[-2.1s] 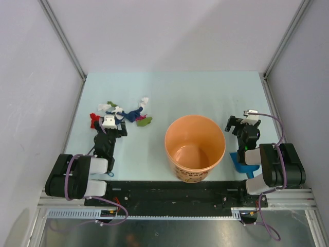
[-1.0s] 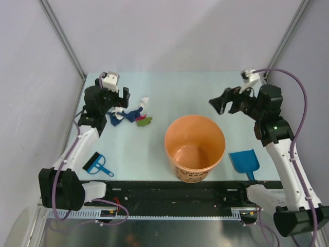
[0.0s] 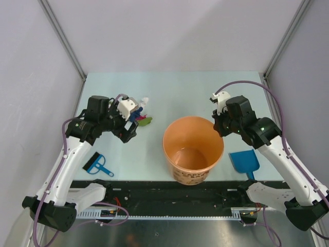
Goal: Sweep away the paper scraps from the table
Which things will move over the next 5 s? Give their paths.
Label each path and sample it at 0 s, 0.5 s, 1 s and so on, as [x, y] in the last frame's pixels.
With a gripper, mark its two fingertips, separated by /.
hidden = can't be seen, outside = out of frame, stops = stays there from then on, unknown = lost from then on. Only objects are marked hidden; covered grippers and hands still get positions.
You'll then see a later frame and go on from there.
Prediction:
orange bucket: [193, 149] [186, 124] [186, 117] [184, 117] [184, 117] [184, 117] [184, 117] [180, 116] [172, 115] [169, 112] [168, 114]
blue dustpan: [245, 163] [245, 163] [245, 163] [245, 163] [245, 163] [243, 164] [226, 169] [199, 173] [172, 169] [157, 162] [158, 159]
robot's left gripper: [124, 120]/[136, 134] [120, 120]/[133, 134] [120, 120]/[133, 133] [121, 120]/[133, 134] [121, 121]/[134, 136] [121, 122]/[134, 137] [122, 122]/[134, 137] [121, 123]/[133, 137] [109, 127]/[123, 139] [102, 137]/[114, 147] [103, 151]/[108, 165]
robot's right gripper: [215, 127]/[215, 127] [210, 108]/[210, 108] [204, 104]/[219, 100] [235, 115]/[253, 121] [223, 146]/[239, 154] [224, 156]/[235, 161] [214, 158]/[214, 158] [185, 175]/[185, 175] [149, 174]/[149, 174] [146, 170]/[151, 164] [143, 182]/[149, 169]

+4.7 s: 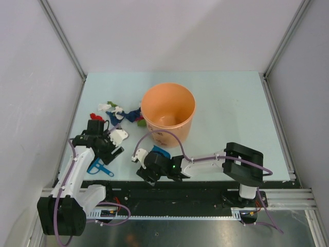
blue hand brush: [97, 164] [97, 164] [97, 164] [97, 164] [98, 162] [103, 151] [111, 132] [116, 125] [131, 135] [149, 151] [157, 162]
robot's left gripper: [103, 148]/[112, 160] [99, 148]/[100, 162] [105, 147]/[101, 160] [114, 162]/[108, 175] [111, 166]/[110, 167] [120, 148]/[120, 148] [121, 116]/[121, 116] [118, 113]/[118, 113] [118, 113]/[125, 120] [136, 134]/[139, 155] [145, 146]/[144, 163]
robot's right gripper: [145, 179]/[151, 168] [143, 183]/[149, 169] [156, 178]/[161, 162] [153, 176]/[158, 161] [153, 174]/[159, 160] [153, 168]/[161, 155] [140, 149]/[154, 137] [114, 132]/[127, 123] [124, 136]/[124, 135] [163, 155]/[163, 154] [167, 165]/[167, 164]

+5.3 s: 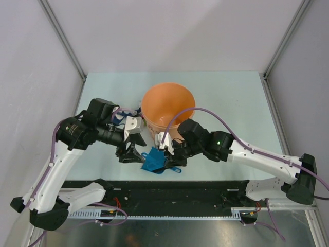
blue dustpan: [157, 162] [157, 162] [157, 162] [157, 162] [157, 162] [156, 162] [147, 161] [131, 159] [132, 159] [131, 156] [132, 156]
blue hand brush: [155, 164] [152, 160] [149, 157] [137, 149] [116, 133] [100, 123] [93, 117] [90, 111] [88, 112] hidden [99, 129]
red paper scrap: hidden hidden hidden hidden [97, 120] [97, 120] [97, 120] [97, 120] [97, 120] [100, 124] [106, 129]
robot's left gripper: [146, 147]/[145, 161] [145, 149]/[145, 157] [146, 153]/[146, 154] [128, 139]/[129, 139] [114, 128]/[114, 128] [99, 119]/[99, 119] [89, 107]/[89, 107] [89, 104]/[89, 104] [90, 105]/[90, 105] [91, 115]/[92, 115] [101, 129]/[101, 129]
robot's right gripper: [164, 165]/[164, 164] [159, 160]/[159, 159] [158, 159]/[158, 158] [160, 162]/[170, 144] [167, 168]/[178, 153] [168, 173]/[176, 160] [172, 171]/[173, 169] [149, 168]/[149, 167] [150, 167]/[150, 167] stops

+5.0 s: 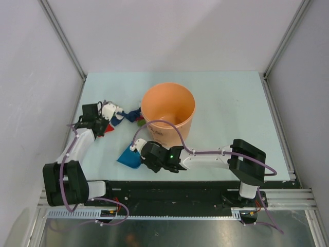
blue dustpan: [132, 156] [137, 161] [138, 162] [134, 162] [129, 163] [125, 167] [131, 135] [175, 81] [174, 86] [173, 75] [179, 83]
blue hand brush: [99, 129] [105, 140] [106, 143] [110, 144] [117, 143] [106, 128] [102, 128] [102, 132] [106, 131] [124, 113] [151, 91]
red paper scrap: [106, 129] [116, 145] [119, 149] [122, 154] [127, 163] [124, 169] [130, 137] [174, 86] [156, 109] [167, 125] [167, 125]
robot's left gripper: [101, 129]/[101, 129] [108, 143]/[108, 143] [102, 137]/[103, 138] [116, 144]/[116, 144] [116, 138]/[116, 139] [104, 125]/[104, 125] [100, 125]/[101, 125] [101, 129]/[102, 129] [102, 130]/[102, 130] [122, 108]/[122, 108] [147, 89]/[148, 89]
robot's right gripper: [150, 165]/[150, 165] [153, 166]/[153, 166] [161, 171]/[161, 171] [148, 164]/[149, 163] [148, 166]/[148, 165] [147, 169]/[147, 169] [154, 141]/[155, 141] [190, 97]/[190, 97] [194, 89]/[194, 89] [194, 86]/[194, 85] [198, 96]/[198, 95]

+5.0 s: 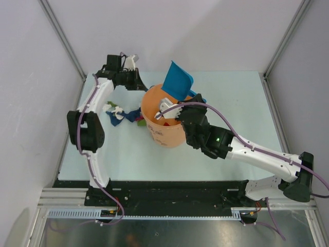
blue dustpan: [178, 83] [180, 87] [175, 95] [154, 114] [134, 149] [146, 158] [140, 150] [133, 154] [125, 171] [134, 144] [154, 100]
blue hand brush: [151, 91] hidden [124, 120] [117, 120] [129, 113] [134, 123] [131, 134] [128, 140] [117, 122] [116, 126] [115, 133]
large green paper scrap: [144, 122] [141, 123] [133, 125] [134, 126] [134, 127] [135, 131] [133, 142] [136, 157] [130, 172] [140, 148] [152, 113]
pink paper scrap: [141, 118] [136, 119] [123, 124] [122, 124] [122, 124] [122, 124] hidden hidden [122, 124] stops
dark blue paper scrap: [133, 115] [131, 115] [123, 116] stops
robot's left gripper: [147, 89]/[147, 89] [145, 102]/[146, 102] [119, 116]/[119, 116] [110, 116]/[111, 116] [127, 107]/[127, 107] [133, 119]/[133, 120] [129, 131]/[129, 131] [127, 134]/[128, 134] [112, 117]/[112, 117] [114, 124]/[114, 124] [112, 130]/[113, 130]
robot's right gripper: [198, 95]/[198, 95] [200, 101]/[201, 100] [194, 109]/[194, 108] [173, 123]/[173, 123] [157, 163]/[157, 162] [163, 166]/[164, 165] [156, 157]/[156, 157] [151, 159]/[151, 158] [145, 176]/[146, 176] [151, 159]/[151, 159] [185, 104]/[185, 104]

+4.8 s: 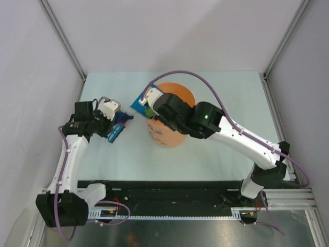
blue dustpan: [147, 103] [167, 95] [174, 76] [137, 102] [131, 155] [137, 163] [140, 161] [140, 160] [136, 157] [132, 154] [130, 162]
blue hand brush: [115, 132] [115, 133] [115, 134] [113, 107] [123, 114] [121, 130] [119, 136] [112, 139] [117, 140] [123, 141] [115, 132]
large green paper scrap: [150, 112] [156, 114] [162, 123] hidden [162, 123] stops
pink paper scrap: [122, 124] [122, 124] [122, 124] [122, 124] [122, 124] [120, 133] [121, 144] [121, 151] [124, 152] [127, 153] [125, 160]
dark blue paper scrap: [124, 117] [124, 117] [124, 117] [124, 117] [124, 118] [121, 129] [122, 138] [122, 144] [125, 146] [129, 149] [131, 157]
robot's left gripper: [113, 129]/[113, 129] [113, 131]/[113, 131] [113, 131]/[113, 131] [110, 103]/[111, 104] [122, 109]/[122, 109] [120, 127]/[120, 127] [117, 130]/[117, 130] [106, 133]/[106, 133] [112, 132]/[112, 132] [118, 136]/[118, 136] [110, 127]/[110, 127]
robot's right gripper: [170, 117]/[170, 116] [188, 103]/[188, 103] [193, 88]/[193, 87] [161, 114]/[161, 114] [152, 161]/[152, 161] [156, 167]/[156, 167] [158, 165]/[158, 165] [158, 165]/[159, 165] [151, 162]/[151, 161] [148, 160]/[149, 160] [146, 168]/[147, 168]

